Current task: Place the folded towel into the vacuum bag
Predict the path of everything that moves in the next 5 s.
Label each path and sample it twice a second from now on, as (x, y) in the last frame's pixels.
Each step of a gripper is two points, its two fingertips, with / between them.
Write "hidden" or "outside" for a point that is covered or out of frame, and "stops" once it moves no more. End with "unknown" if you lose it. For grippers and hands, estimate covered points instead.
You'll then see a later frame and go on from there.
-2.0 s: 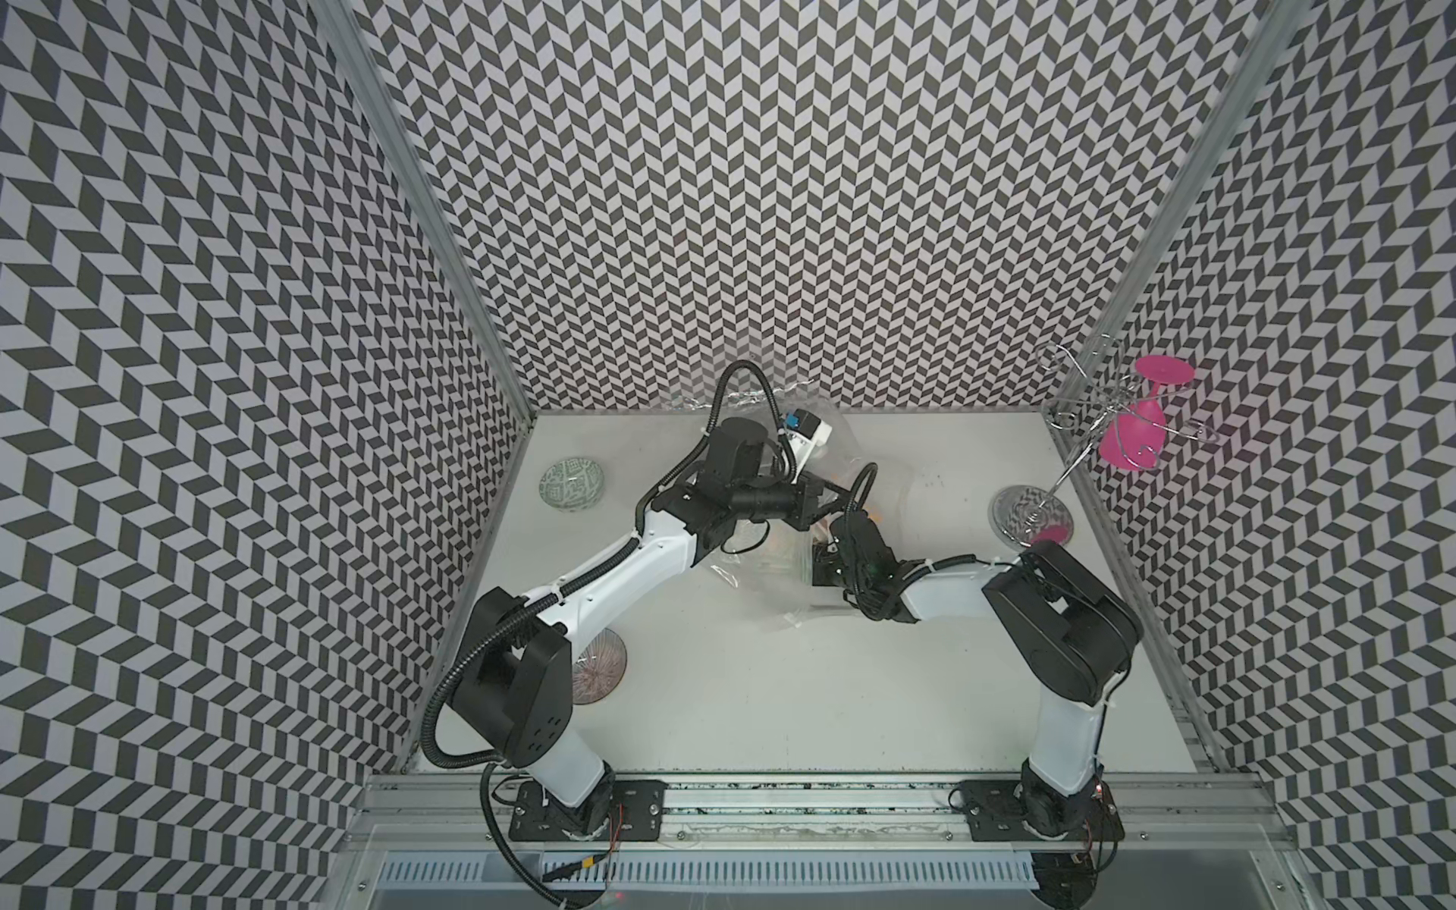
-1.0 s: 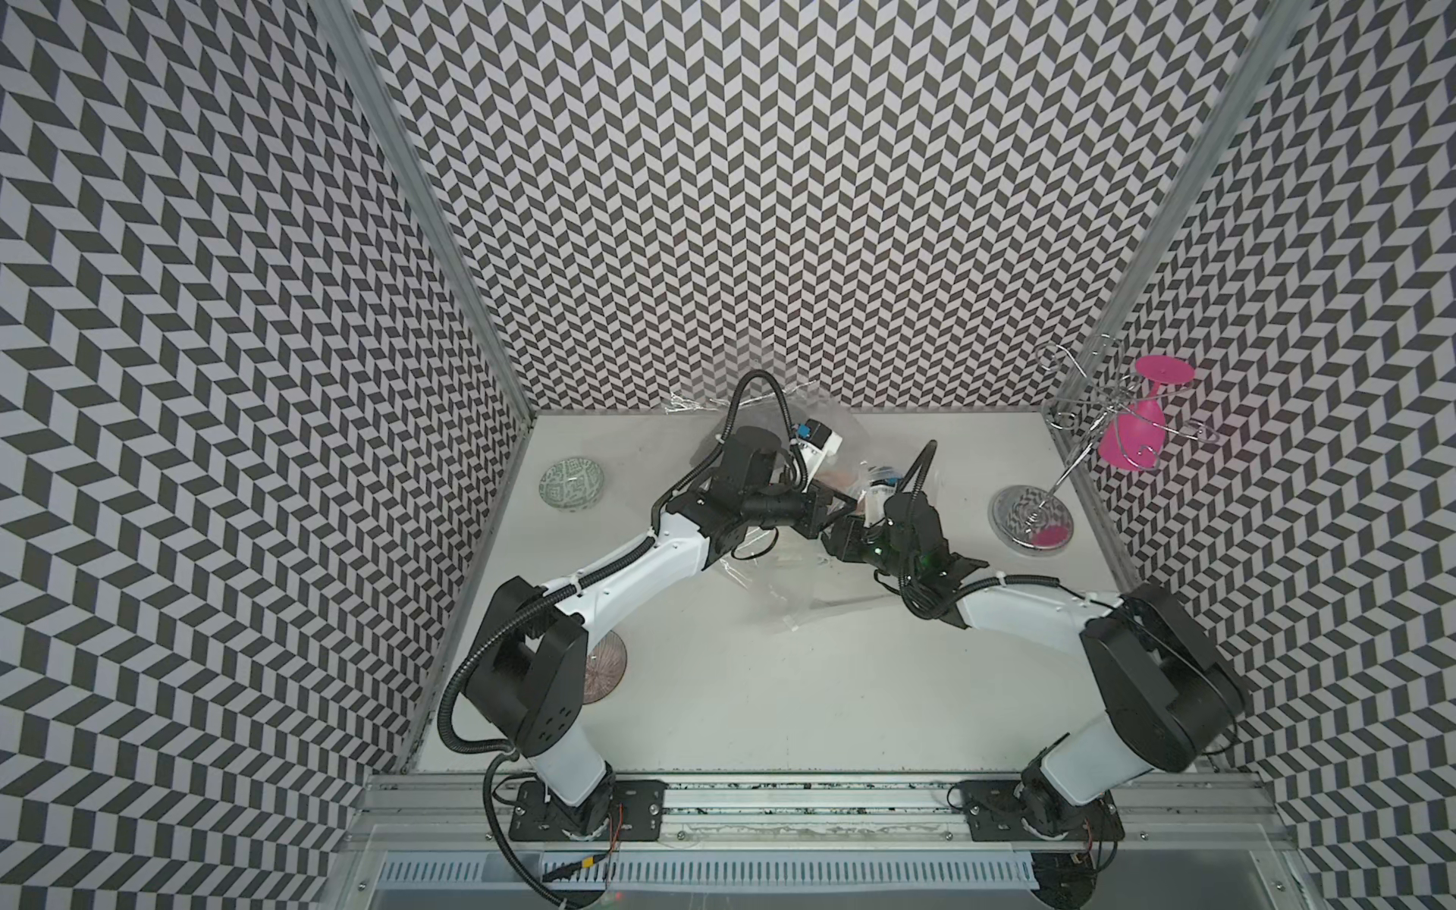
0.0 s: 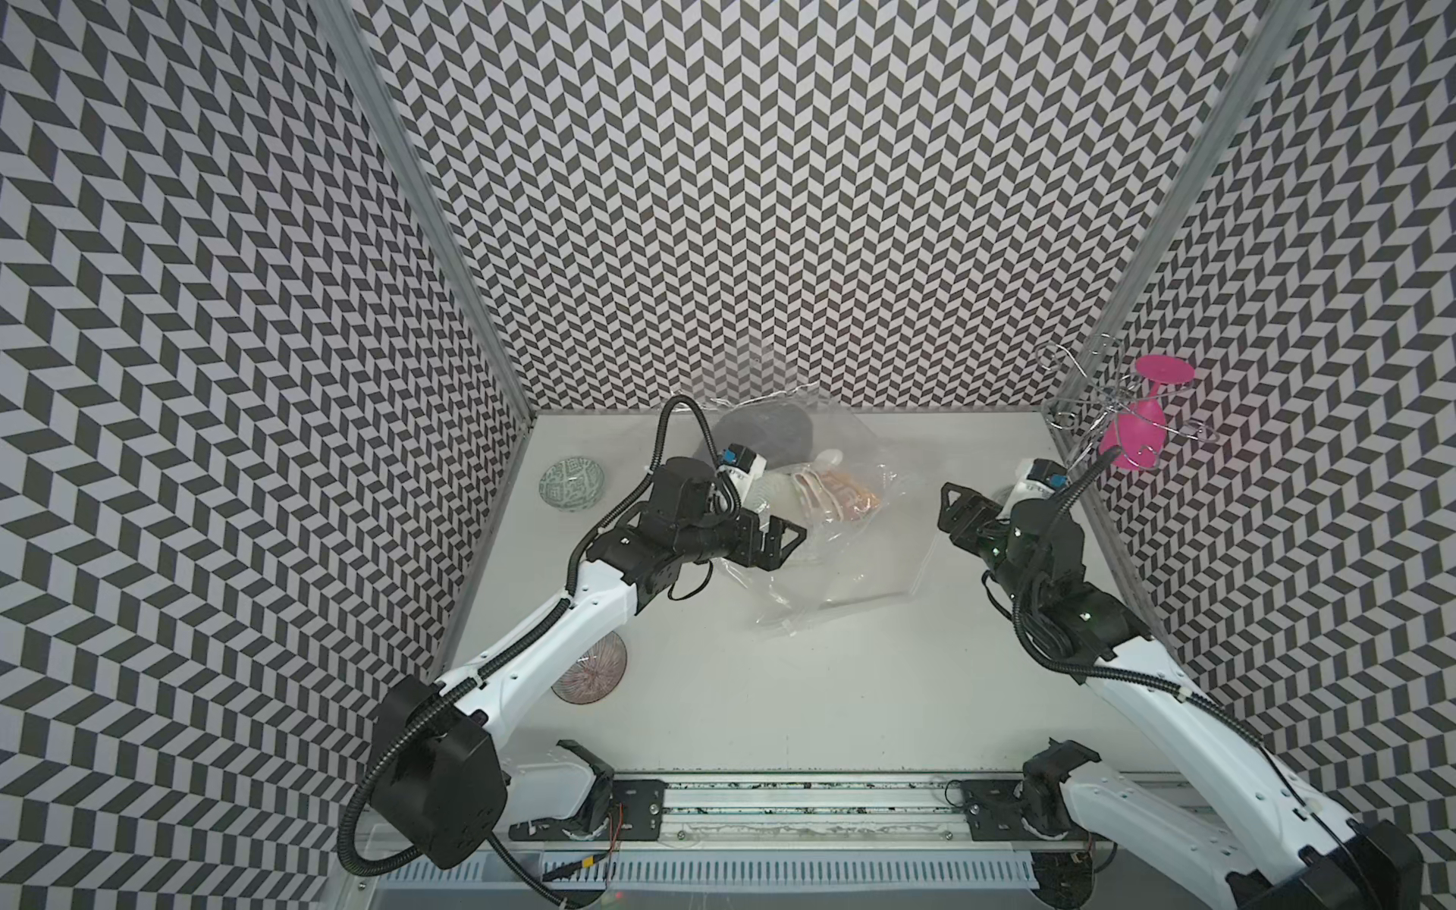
clear plastic vacuum bag: (805, 498) (805, 498) (805, 498) (805, 498) (801, 502) (782, 513) (776, 519) (773, 521) (773, 519) (778, 517) (802, 495)
folded orange and cream patterned towel: (810, 496) (808, 496) (808, 496) (808, 496) (803, 502) (780, 511) (771, 515) (767, 516) (768, 516) (774, 515) (808, 494)
robot's left gripper: (761, 518)/(806, 533) (738, 603)/(783, 610) (767, 619)/(797, 613) (785, 604)/(786, 604) (780, 622)/(781, 623) (734, 653)/(734, 653) (709, 666)/(710, 666) (705, 662)/(706, 662) (702, 656)/(703, 656) (705, 661)/(706, 661) (772, 625)/(773, 625)
robot's right gripper: (941, 488)/(979, 507) (934, 491)/(971, 509) (931, 487)/(966, 503) (936, 481)/(971, 497) (895, 439)/(923, 445) (895, 545)/(923, 561) (928, 550)/(955, 571) (897, 507)/(925, 515) (829, 603)/(853, 607) (884, 564)/(908, 582) (910, 534)/(936, 552)

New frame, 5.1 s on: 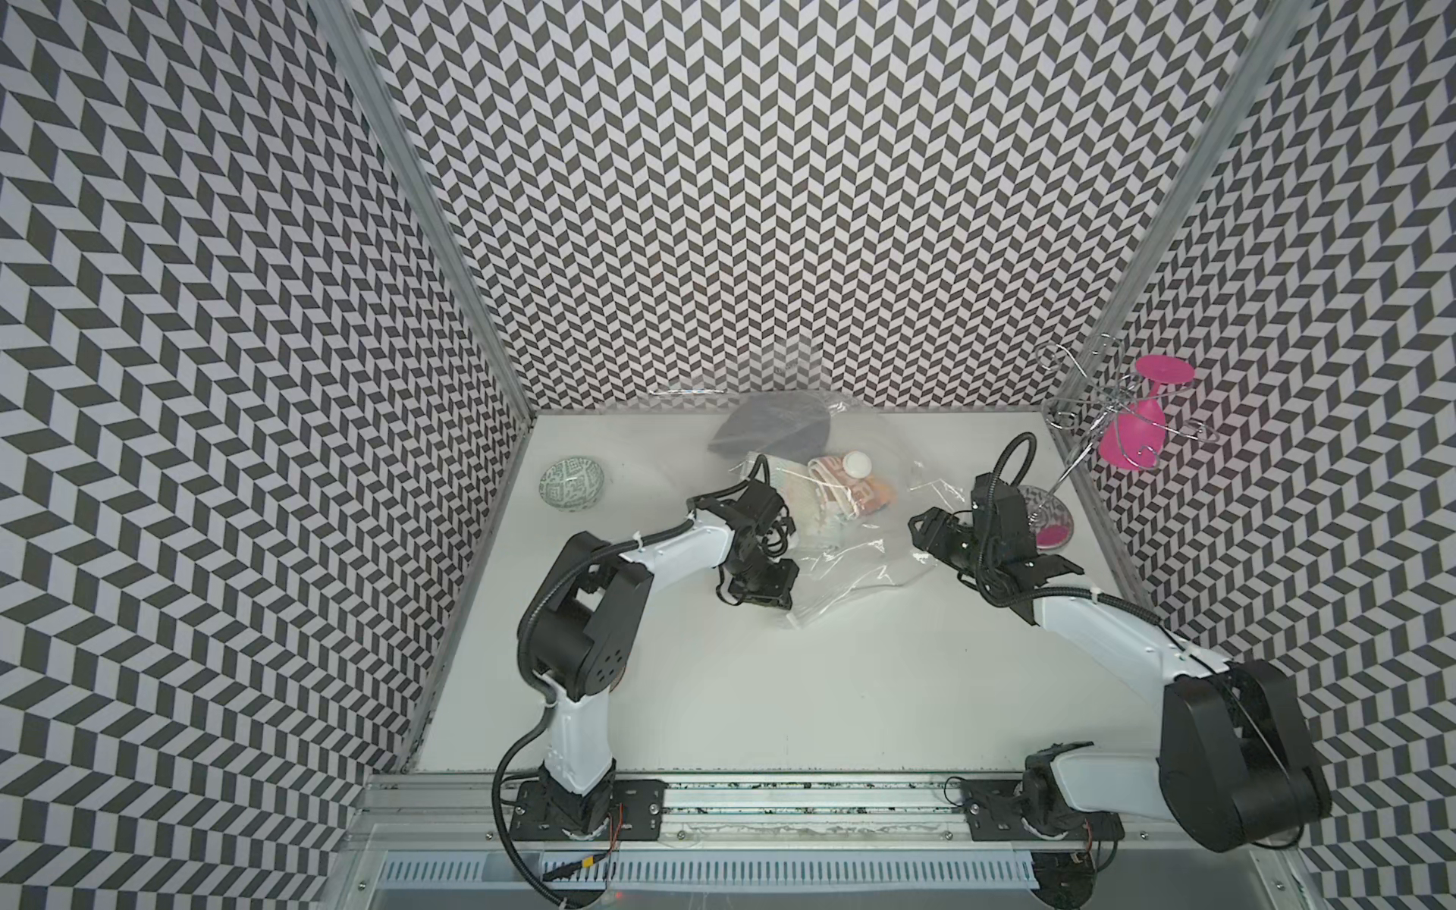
robot's left gripper: (791, 608)/(791, 608) (803, 624)/(804, 625) (806, 645)/(806, 645) (805, 650)/(806, 651) (823, 625)/(824, 625) (838, 567)/(839, 567) (831, 554)/(832, 554) (827, 551)/(827, 551) (827, 550)/(828, 550) stops
robot's right gripper: (909, 523)/(936, 538) (870, 523)/(895, 534) (866, 595)/(893, 609) (863, 603)/(888, 611) (845, 648)/(863, 654) (836, 599)/(851, 606) (841, 568)/(852, 575) (834, 564)/(844, 571) (825, 561)/(829, 564) (834, 558)/(835, 560) (840, 548)/(841, 550)

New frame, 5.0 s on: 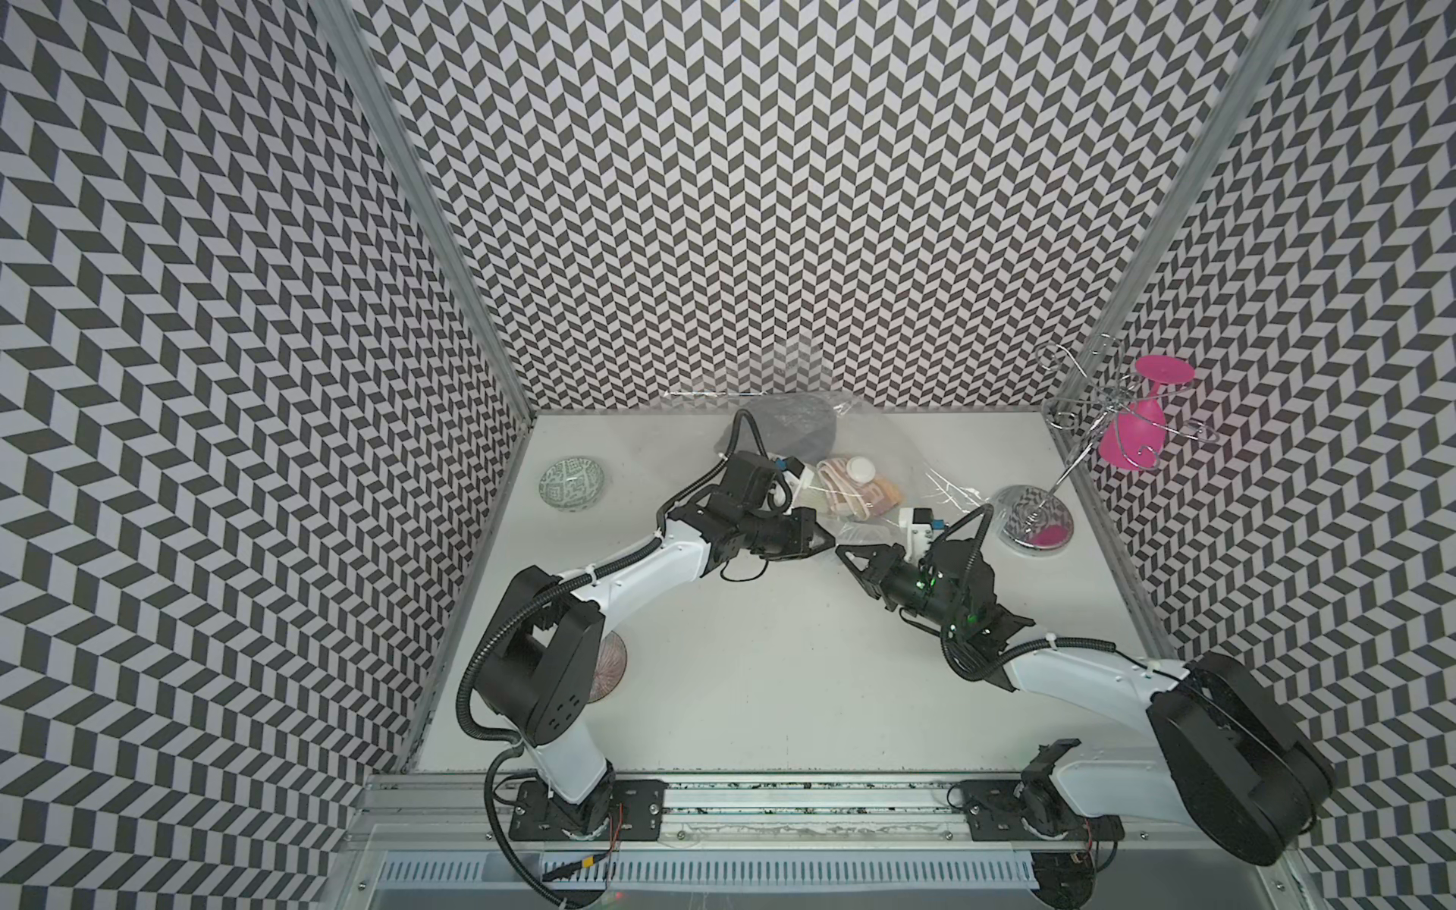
robot's left gripper: (834, 542)/(834, 542) (836, 546)/(836, 546) (841, 567)/(841, 567) (842, 575)/(844, 576) (841, 584)/(867, 589) (855, 556)/(872, 550) (863, 545)/(871, 540) (870, 539)/(870, 539) (860, 549)/(860, 549) stops
robot's right gripper: (839, 548)/(840, 550) (841, 547)/(842, 549) (853, 559)/(854, 561) (858, 560)/(859, 563) (878, 545)/(879, 547) (879, 538)/(880, 540) (875, 537)/(876, 539) (873, 538)/(874, 540) (860, 532)/(872, 544) (866, 561)/(873, 566) (859, 557)/(861, 558)

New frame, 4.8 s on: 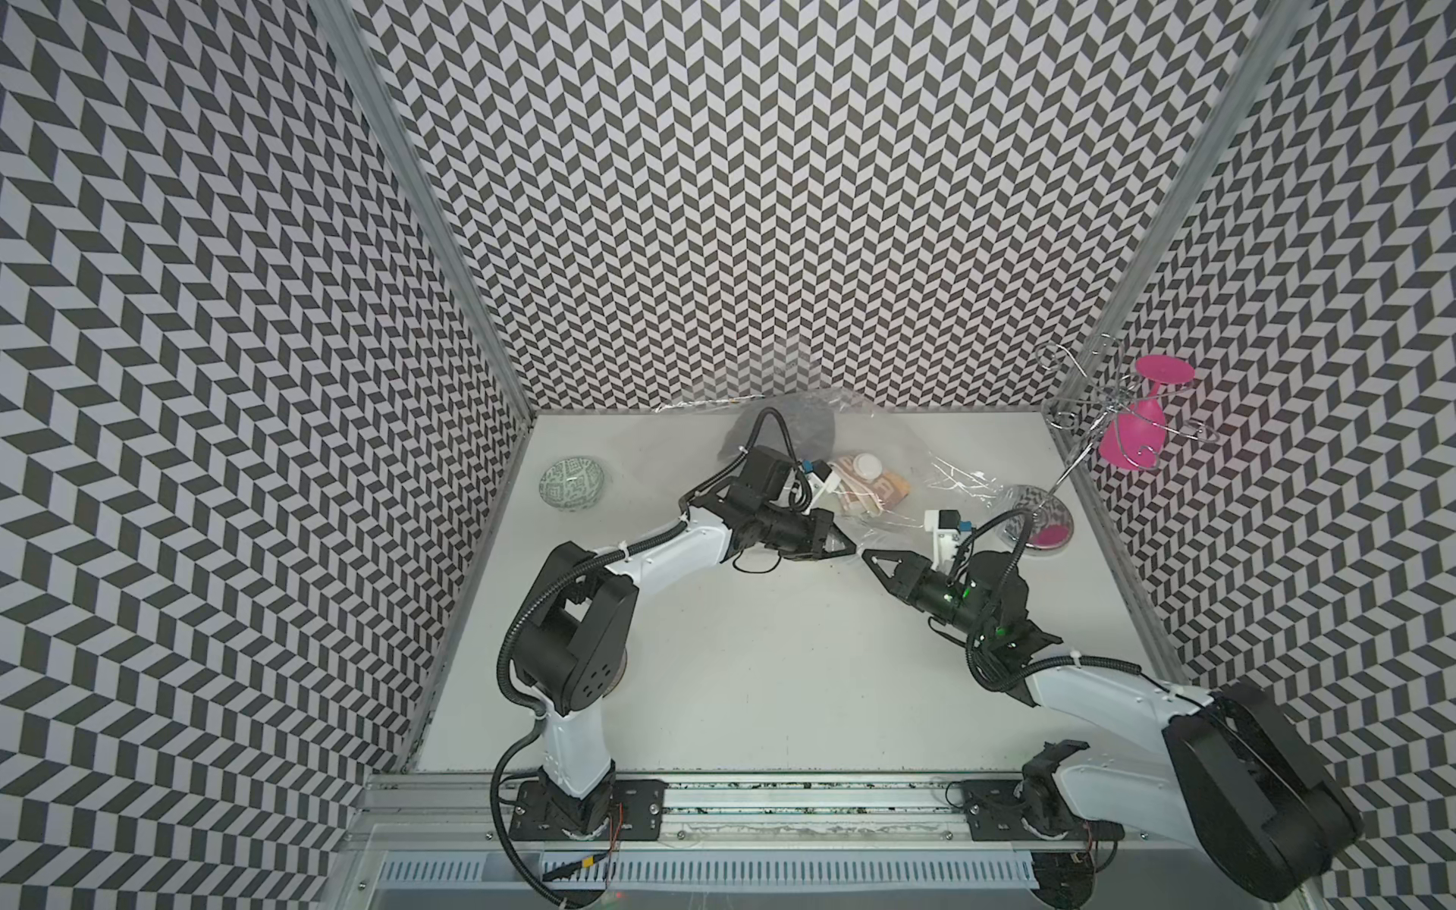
clear plastic vacuum bag: (819, 464) (819, 464) (817, 464) (817, 465) (817, 466) (817, 470) (813, 480) (810, 493) stops
folded orange and cream patterned towel: (837, 482) (837, 482) (837, 482) (837, 482) (837, 482) (835, 484) (829, 490) (822, 498) (816, 501) stops
robot's left gripper: (855, 549)/(856, 549) (855, 549)/(856, 549) (853, 548)/(853, 548) (858, 553)/(859, 553) (855, 569)/(855, 569) (848, 574)/(848, 574) (825, 605)/(825, 605) (803, 634)/(804, 634) (788, 653)/(788, 654) (769, 675)/(770, 675) (786, 660)/(787, 660)
robot's right gripper: (863, 554)/(866, 557) (863, 553)/(864, 554) (863, 549)/(863, 551) (867, 549)/(867, 551) (863, 544)/(869, 554) (862, 556)/(871, 564) (881, 559)/(883, 563) (915, 583)/(916, 584) (910, 562)/(921, 572) (846, 575)/(859, 581) (871, 510)/(885, 520)

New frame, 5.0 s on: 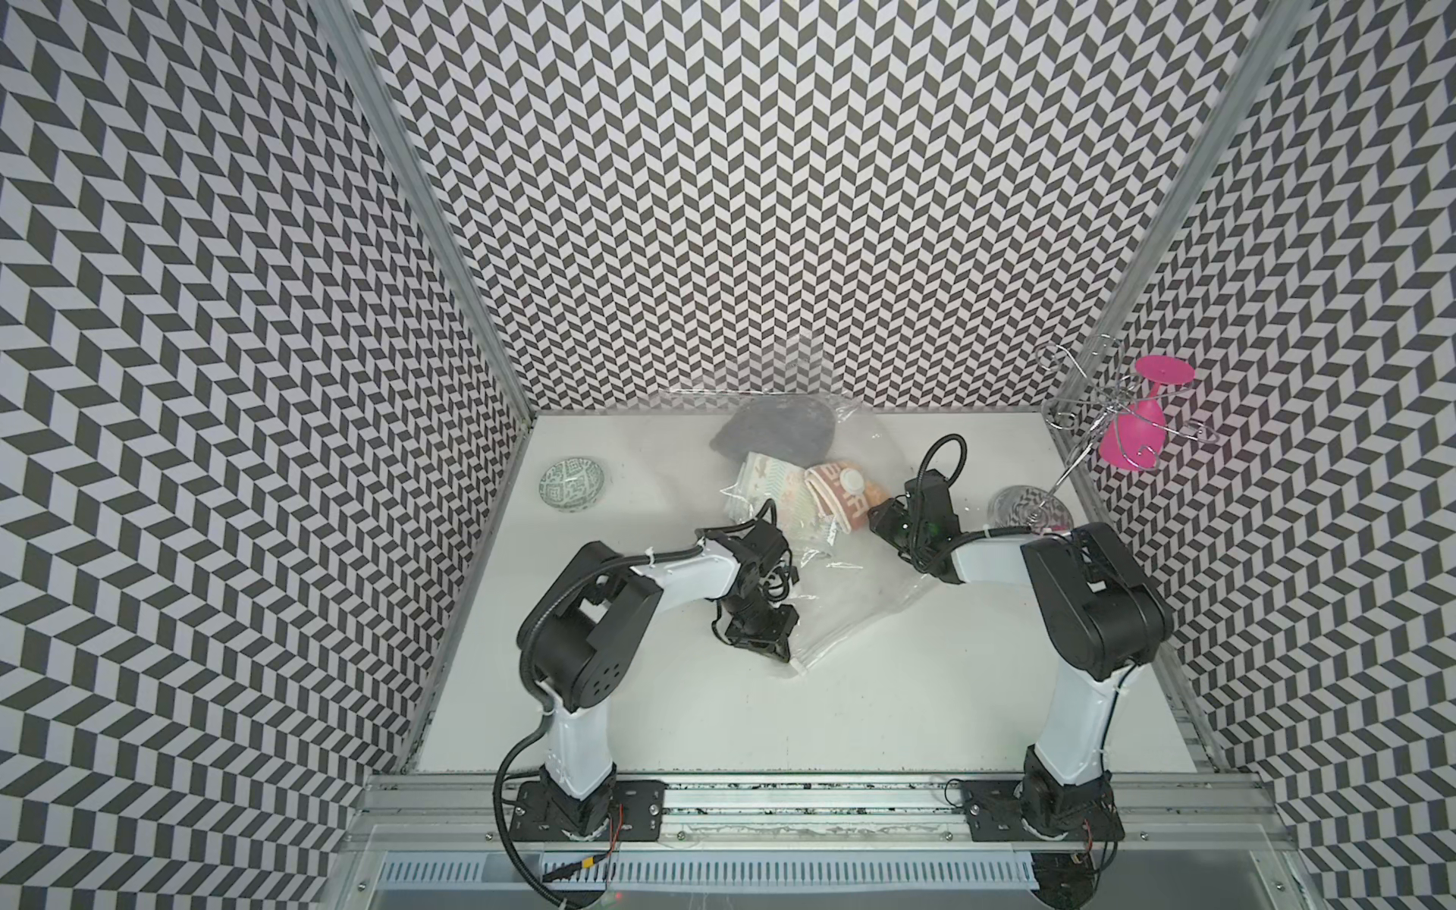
clear plastic vacuum bag: (803, 500) (811, 488) (819, 475) stops
folded orange and cream patterned towel: (810, 498) (822, 487) (835, 475) stops
robot's left gripper: (786, 660)/(787, 660) (844, 625)/(845, 625) (838, 592)/(839, 592) (847, 588)/(848, 588) stops
robot's right gripper: (871, 510)/(885, 520) (894, 490)/(910, 500) (867, 630)/(879, 636) (855, 600)/(863, 606) (853, 591)/(856, 593) (855, 585)/(857, 587) (865, 577)/(866, 579) (854, 571)/(863, 579) (849, 589)/(852, 591) (850, 583)/(851, 584) (853, 572)/(855, 574)

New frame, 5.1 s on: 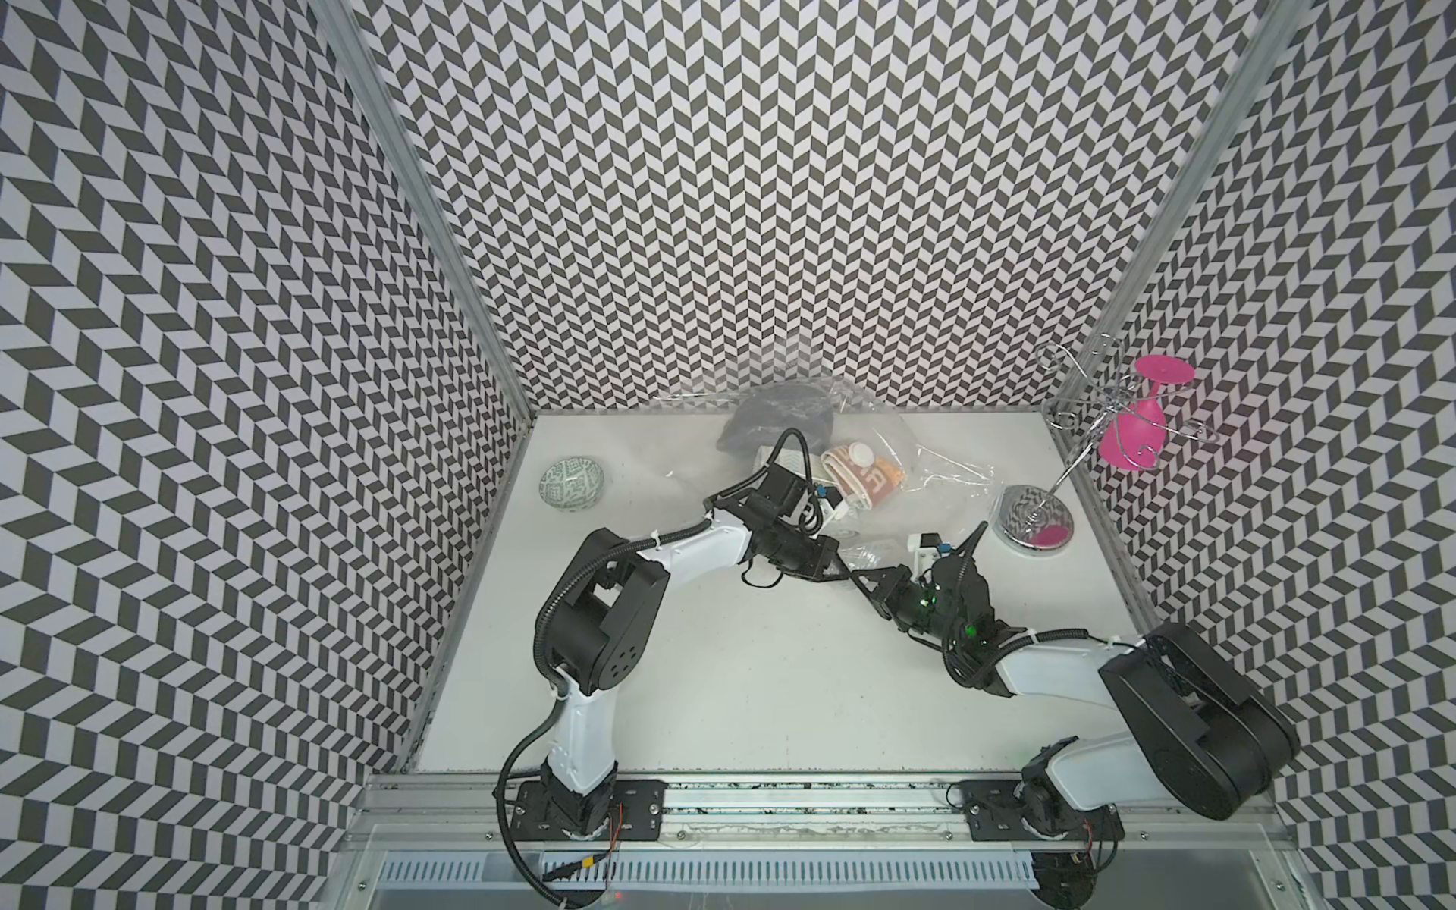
robot's left gripper: (848, 580)/(849, 580) (852, 584)/(853, 584) (856, 587)/(857, 587) (849, 598)/(864, 603) (840, 569)/(867, 565) (876, 551)/(902, 541) (881, 536)/(898, 527) (881, 534)/(882, 533) (873, 536)/(874, 536) (875, 545)/(875, 545) (875, 552)/(875, 552)
robot's right gripper: (854, 572)/(856, 574) (860, 575)/(861, 577) (868, 574)/(869, 576) (883, 561)/(884, 563) stops

